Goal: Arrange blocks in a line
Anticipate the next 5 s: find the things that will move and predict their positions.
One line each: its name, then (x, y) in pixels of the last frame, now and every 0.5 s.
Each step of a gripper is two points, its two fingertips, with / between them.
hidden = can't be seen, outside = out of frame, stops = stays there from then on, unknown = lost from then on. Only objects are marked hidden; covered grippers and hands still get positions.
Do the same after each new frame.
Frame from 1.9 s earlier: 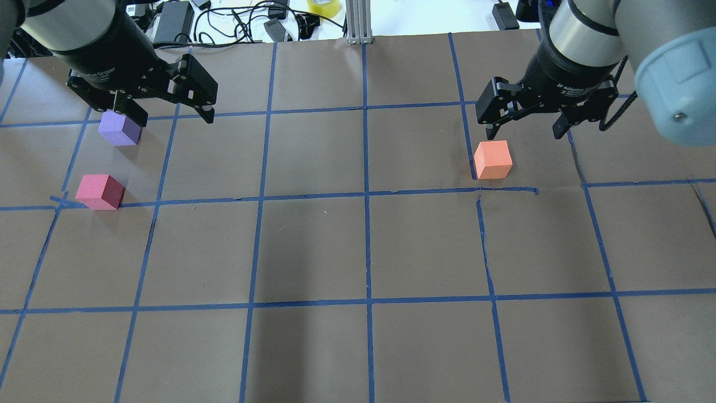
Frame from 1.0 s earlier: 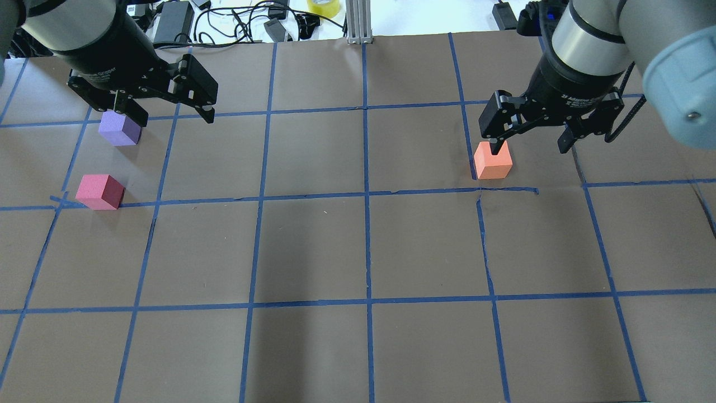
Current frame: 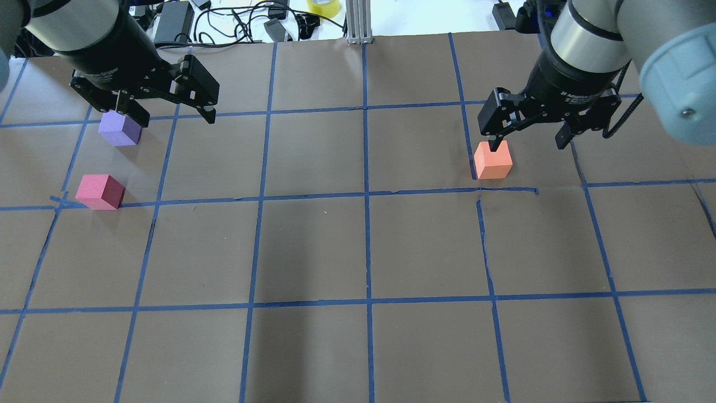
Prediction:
orange block: (493, 160) (493, 160) (493, 160) (493, 160) (493, 160) (493, 160) (493, 160) (493, 154) (477, 142) (409, 134) (358, 138)
robot's left gripper: (152, 123)/(212, 118) (152, 123)/(211, 118) (152, 122)/(209, 118) (164, 123)/(201, 121) (180, 123)/(189, 123) (183, 122)/(183, 122) (183, 122)/(183, 122) (182, 123)/(182, 123) (173, 123)/(192, 123) (152, 121)/(211, 118) (144, 121)/(205, 117)
robot's right gripper: (495, 146)/(556, 144) (506, 146)/(564, 144) (510, 125)/(562, 125) (491, 121)/(536, 120) (482, 134)/(523, 131) (479, 145)/(517, 142) (477, 152)/(514, 149) (481, 157)/(505, 156) (469, 138)/(492, 138) (398, 128)/(422, 130) (348, 134)/(370, 135)

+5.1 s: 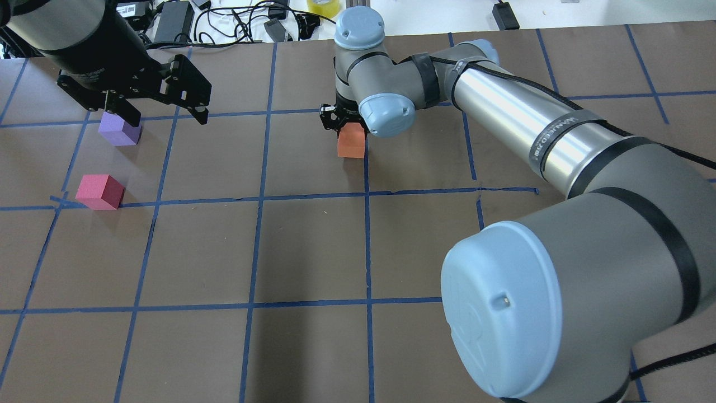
robot's left gripper: (143, 122)/(204, 118) (138, 128)/(200, 123) (142, 128)/(203, 123) (143, 128)/(204, 122) (143, 127)/(204, 122) (152, 110)/(210, 105) (230, 100)/(278, 95) (297, 115)/(338, 111) (315, 133)/(352, 129) (326, 133)/(362, 127) (327, 139)/(362, 134)
robot's right gripper: (344, 134)/(366, 135) (335, 132)/(357, 132) (331, 125)/(366, 126) (365, 100)/(405, 101) (435, 76)/(483, 73) (489, 110)/(539, 105) (500, 124)/(554, 118) (503, 128)/(561, 122) (506, 136)/(565, 130) (502, 134)/(561, 129) (498, 135)/(557, 129)

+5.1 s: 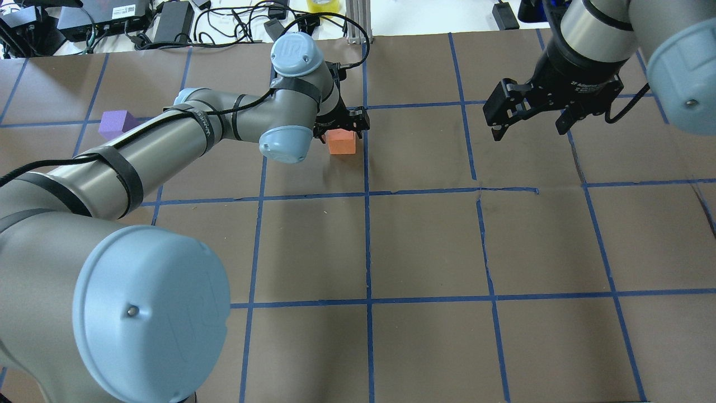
orange block: (341, 135) (315, 123) (244, 109) (114, 123) (91, 137) (94, 144) (100, 150) (107, 156) (104, 159) stops
robot's left gripper: (328, 139)/(361, 134) (310, 126)/(330, 122) (219, 108)/(238, 107) (106, 125)/(125, 123) (79, 142)/(96, 142) (87, 146)/(103, 146) (91, 152)/(107, 151) (100, 159)/(115, 157) (95, 167)/(111, 165) stops
robot's right gripper: (498, 134)/(557, 129) (496, 131)/(555, 127) (501, 136)/(560, 130) (512, 133)/(573, 126) (514, 131)/(576, 124) (515, 129)/(578, 122) (515, 129)/(578, 122) (514, 130)/(576, 123) stops

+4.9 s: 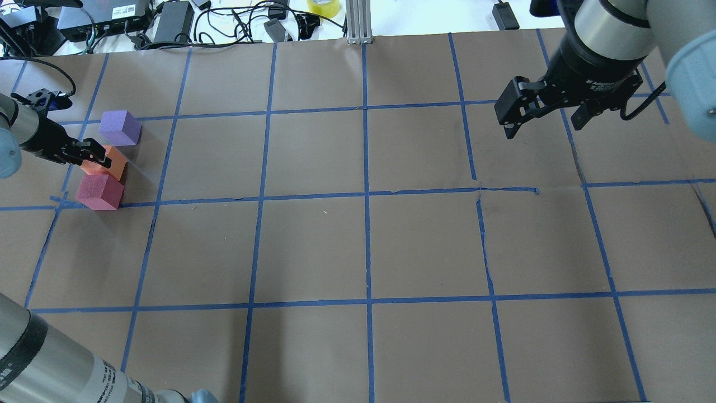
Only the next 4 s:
robot's left gripper: (98, 168)/(113, 166) (102, 167)/(117, 165) (103, 168)/(118, 165) (100, 168)/(120, 166) (97, 164)/(120, 161) (76, 153)/(105, 148) (110, 131)/(150, 126) (194, 130)/(247, 128) (170, 120)/(228, 121)

